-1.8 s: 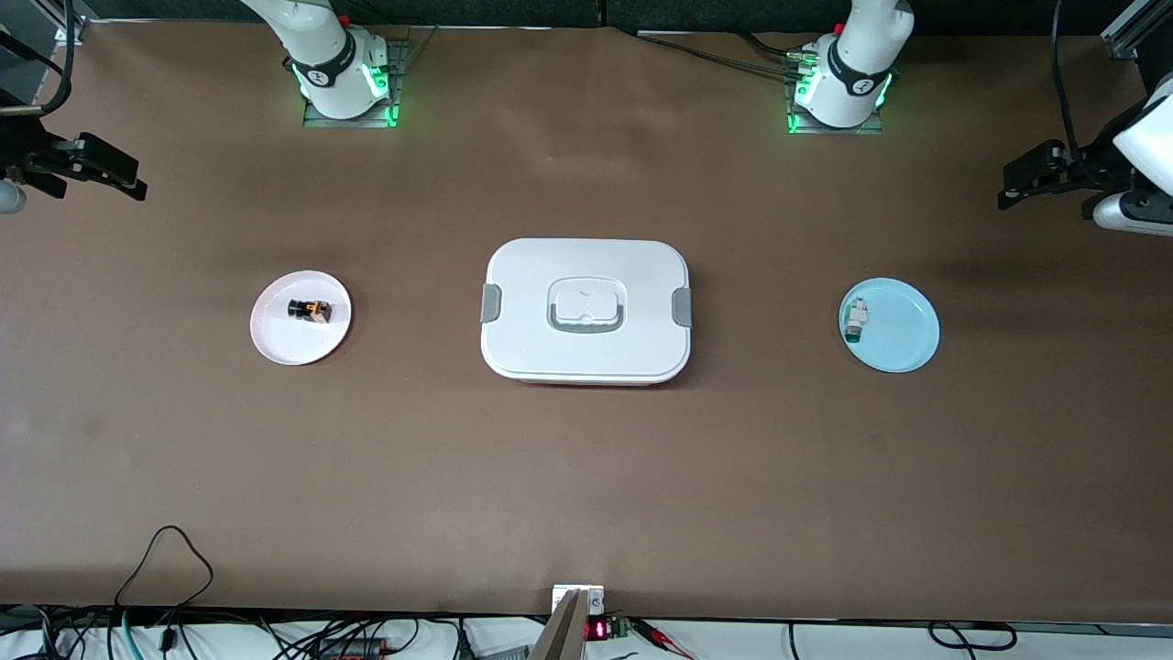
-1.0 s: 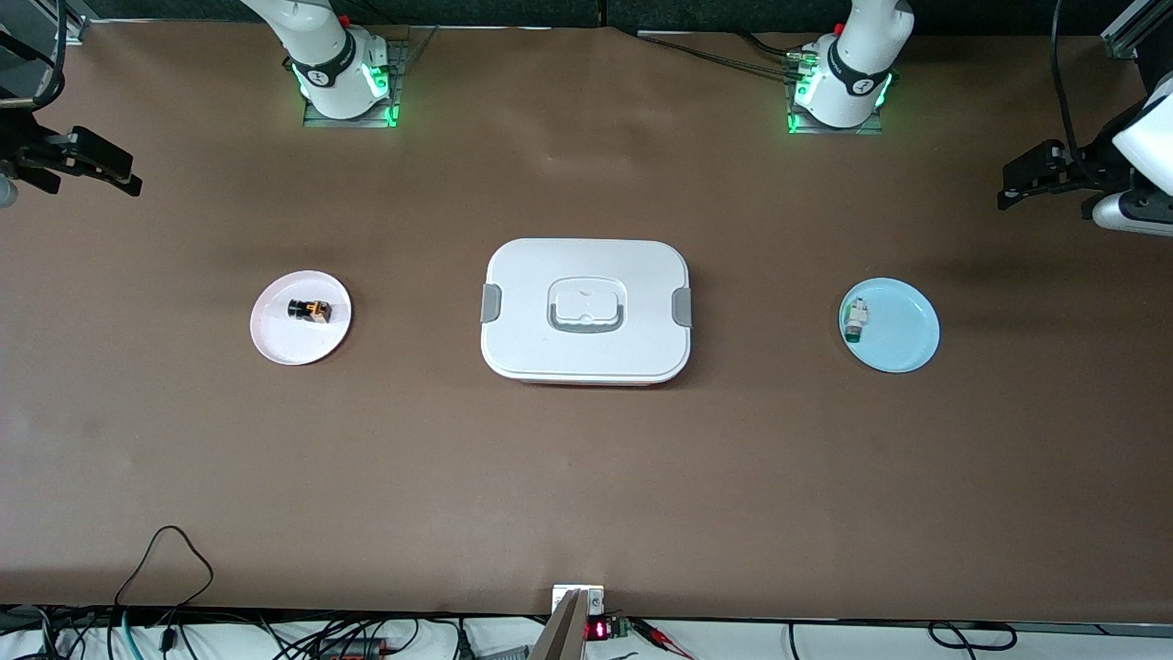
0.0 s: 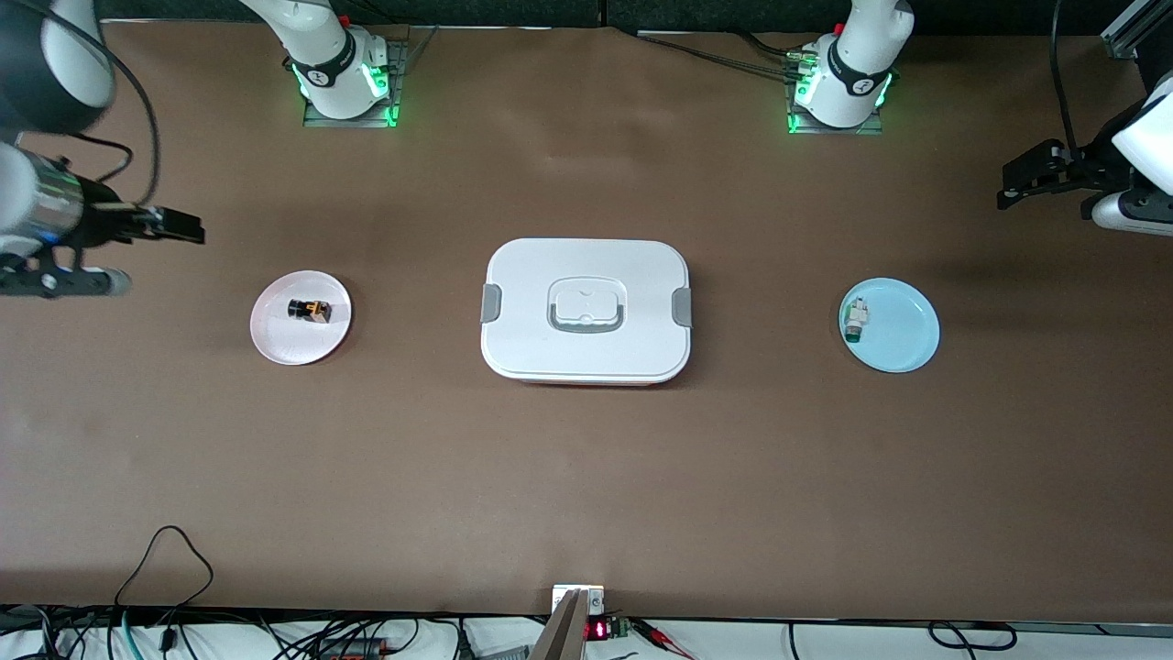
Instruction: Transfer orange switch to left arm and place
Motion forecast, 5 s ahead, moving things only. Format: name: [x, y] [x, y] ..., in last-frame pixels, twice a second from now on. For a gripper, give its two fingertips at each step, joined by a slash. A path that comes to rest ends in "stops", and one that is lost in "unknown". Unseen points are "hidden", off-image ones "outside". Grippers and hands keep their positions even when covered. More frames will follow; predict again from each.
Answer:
robot's right gripper: [130, 234]/[196, 235] [142, 249]/[207, 249] [160, 274]/[225, 272] [186, 306]/[246, 305] [203, 324]/[260, 323] [225, 334]/[279, 333] [250, 333]/[303, 335] [248, 311]/[301, 316] [253, 285]/[304, 290] [267, 290]/[315, 295] [271, 301]/[318, 308]

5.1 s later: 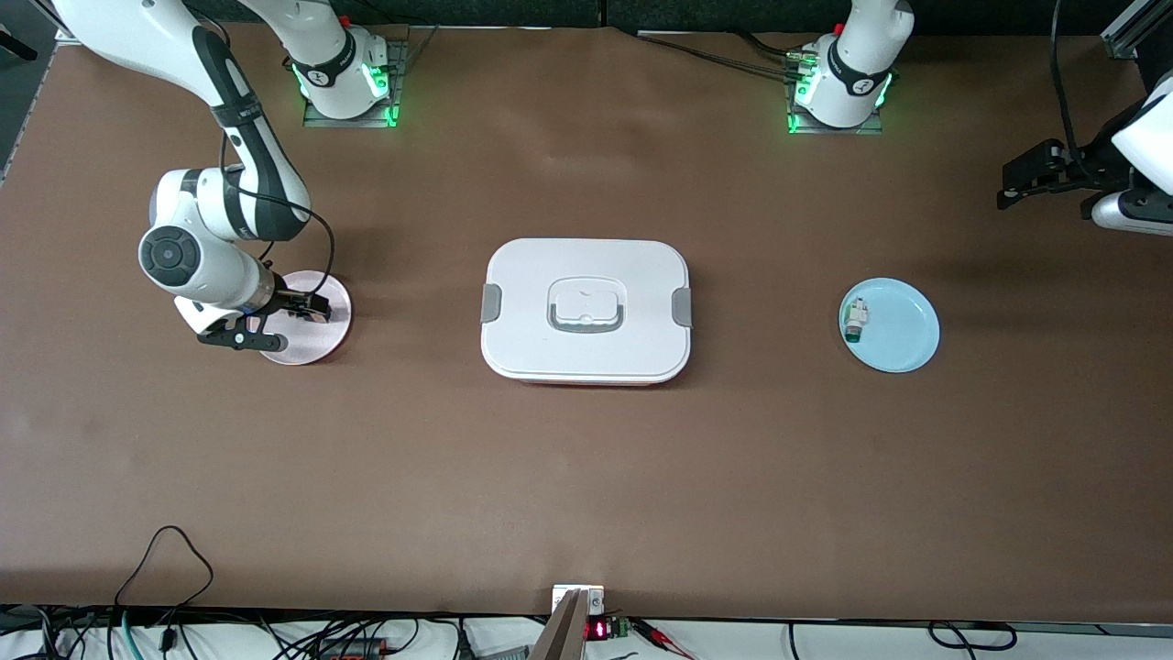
orange and black switch: [310, 310] [310, 310] [310, 310] [310, 310] [310, 310] [310, 310] [310, 310] [310, 310] [310, 310] [291, 303] [272, 296]
robot's right gripper: [269, 303]/[316, 309] [268, 312]/[316, 319] [275, 316]/[322, 323] [277, 316]/[325, 321] [289, 313]/[337, 317] [287, 310]/[334, 314] [283, 306]/[330, 310] [284, 305]/[331, 309] [290, 307]/[329, 311] [292, 311]/[327, 313] [266, 302]/[305, 305]

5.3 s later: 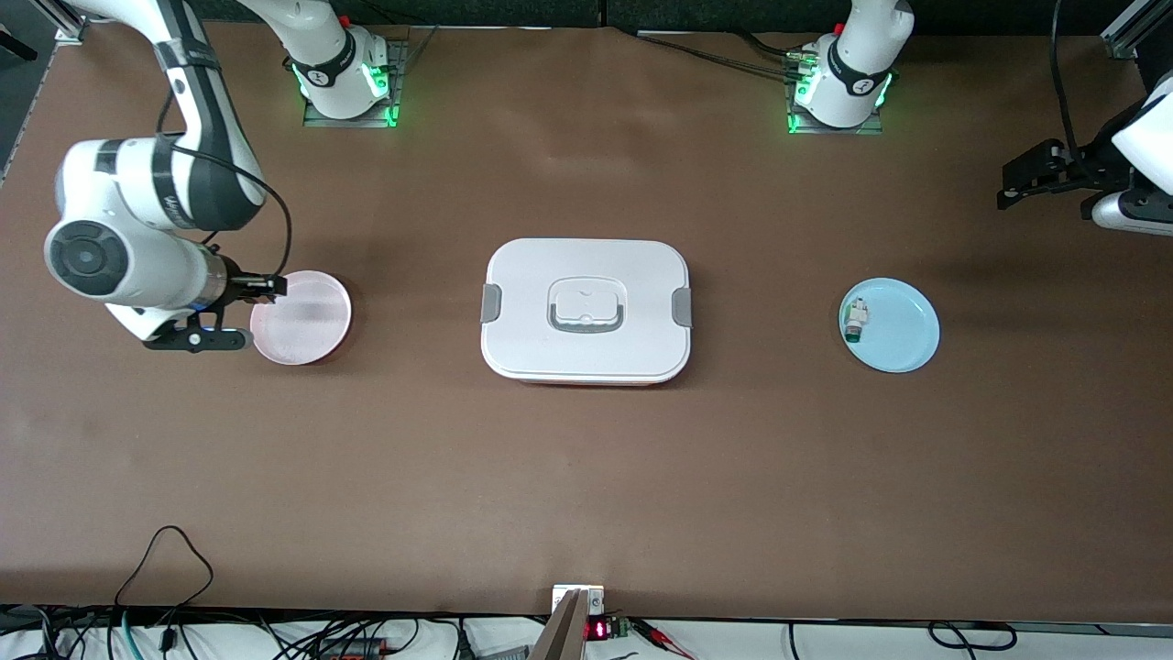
orange and black switch: [260, 292] [246, 291] [235, 287] [232, 270] [230, 253] [237, 241] [266, 236] [294, 231] [331, 238] [371, 250] [414, 260]
robot's left gripper: [999, 206]/[1076, 215] [999, 206]/[1076, 215] [999, 206]/[1076, 215] [999, 206]/[1076, 215] [999, 206]/[1076, 215] [999, 206]/[1076, 215] [999, 206]/[1076, 215] [999, 206]/[1076, 215] [989, 200]/[1063, 211] [874, 136]/[919, 165] [815, 136]/[841, 156]
robot's right gripper: [230, 288]/[273, 290] [214, 287]/[259, 289] [203, 287]/[250, 288] [172, 262]/[222, 261] [184, 266]/[231, 247] [217, 257]/[255, 221] [256, 260]/[283, 210] [301, 257]/[317, 198] [339, 277]/[345, 218] [365, 290]/[367, 230] [437, 293]/[436, 233]

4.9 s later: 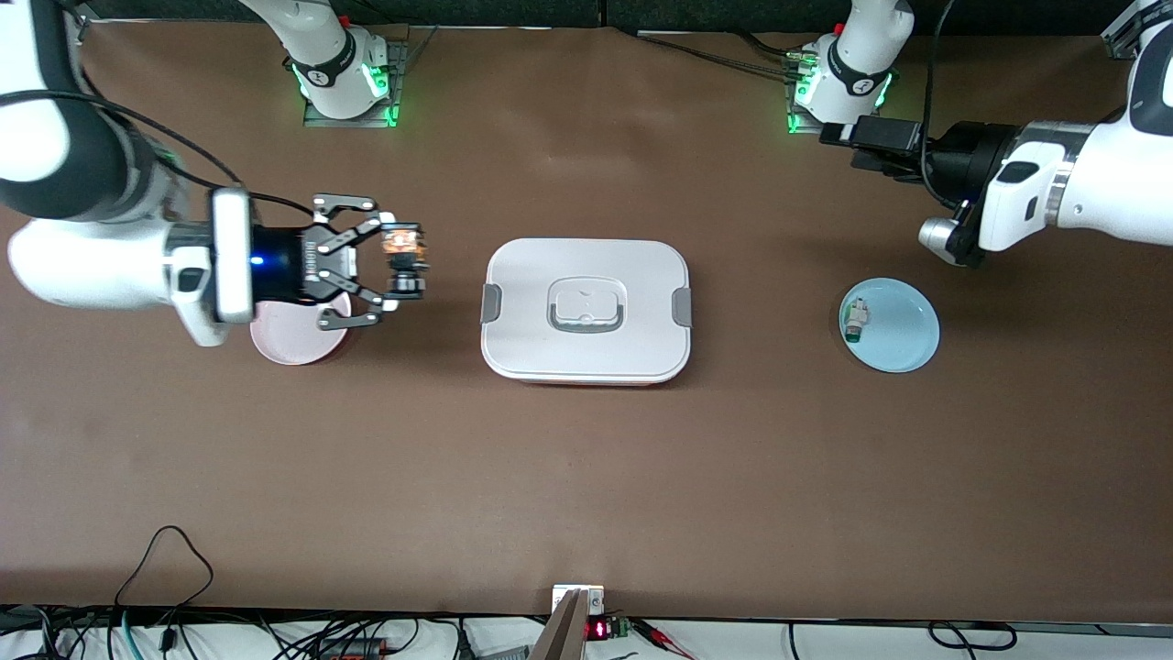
orange and black switch: [405, 260] [471, 258] [537, 256] [587, 253] [591, 250] [593, 249] [594, 248] [594, 249] [593, 244] [631, 238] [742, 242]
robot's left gripper: [820, 135]/[849, 159] [753, 164]/[769, 166] [618, 205]/[635, 204] [579, 227]/[596, 227] [583, 232]/[599, 229] [576, 228]/[584, 228] [576, 228]/[583, 228] [576, 228]/[583, 228] [574, 228]/[580, 227] [589, 206]/[600, 211] [741, 215]/[750, 230]
robot's right gripper: [425, 292]/[424, 232] [512, 288]/[511, 228] [576, 289]/[579, 230] [598, 283]/[602, 224] [604, 278]/[608, 218] [606, 277]/[610, 218] [606, 277]/[610, 218] [603, 281]/[609, 219] [565, 298]/[579, 215] [513, 302]/[532, 224] [434, 327]/[454, 258]

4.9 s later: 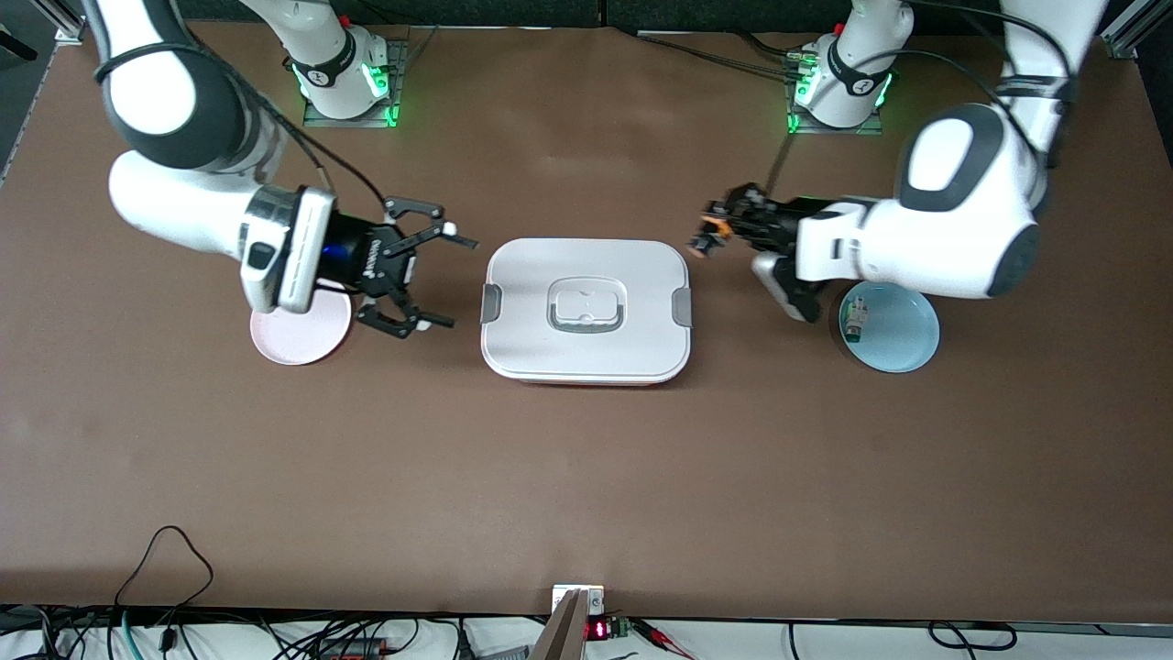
orange and black switch: [711, 235] [818, 261] [861, 287] [899, 313] [913, 330] [903, 330] stops
robot's left gripper: [697, 209]/[708, 222] [831, 239]/[837, 258] [918, 277]/[918, 298] [934, 313]/[933, 331] [928, 328]/[928, 345] [913, 328]/[913, 344] [910, 326]/[910, 343] [908, 328]/[908, 344] [909, 324]/[909, 346] [921, 316]/[922, 362] [948, 322]/[960, 371]
robot's right gripper: [457, 321]/[478, 248] [400, 319]/[424, 264] [355, 275]/[397, 247] [254, 245]/[313, 229] [165, 244]/[236, 234] [121, 242]/[198, 238] [80, 234]/[156, 243] [52, 236]/[127, 247] [69, 245]/[142, 255] [62, 215]/[136, 223] [55, 188]/[124, 198]

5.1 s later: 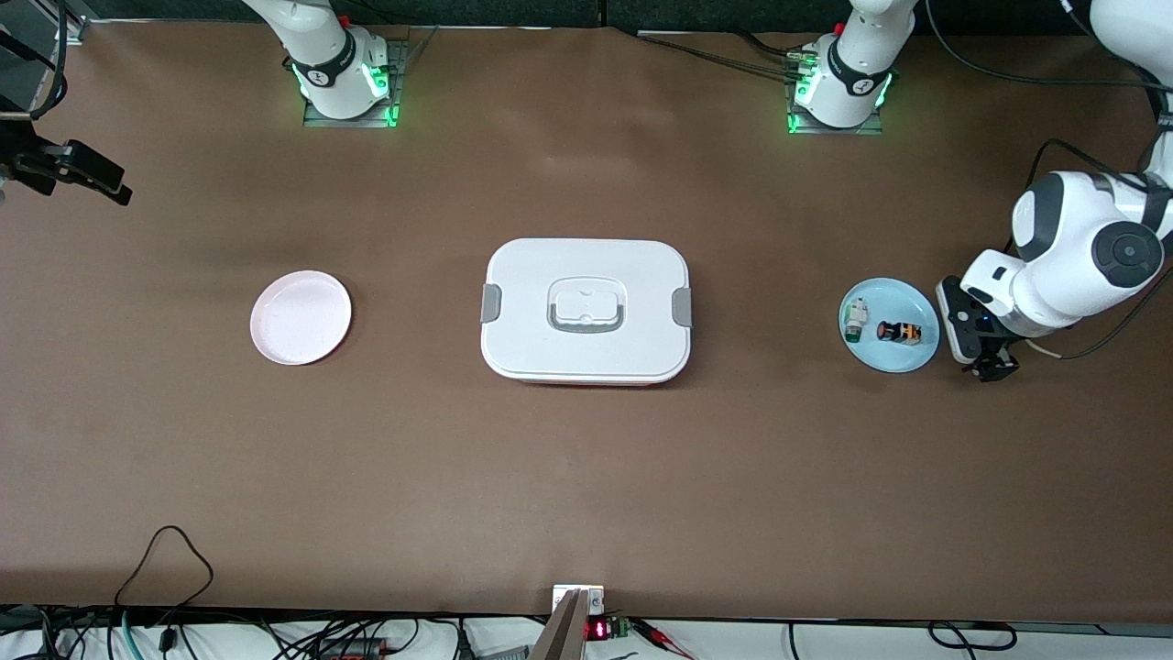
robot's left gripper: [951, 321]/[965, 370] [959, 301]/[993, 351] [1003, 260]/[1067, 296] [1004, 226]/[1080, 249] [1020, 200]/[1097, 226] [986, 201]/[1063, 226] [998, 201]/[1079, 223] stops
robot's right gripper: [54, 189]/[124, 199] [43, 196]/[116, 205] [40, 184]/[113, 193] [42, 167]/[118, 174] [43, 166]/[119, 173] [52, 175]/[125, 183] [67, 187]/[138, 194] [60, 157]/[133, 164] [50, 163]/[124, 170] stops

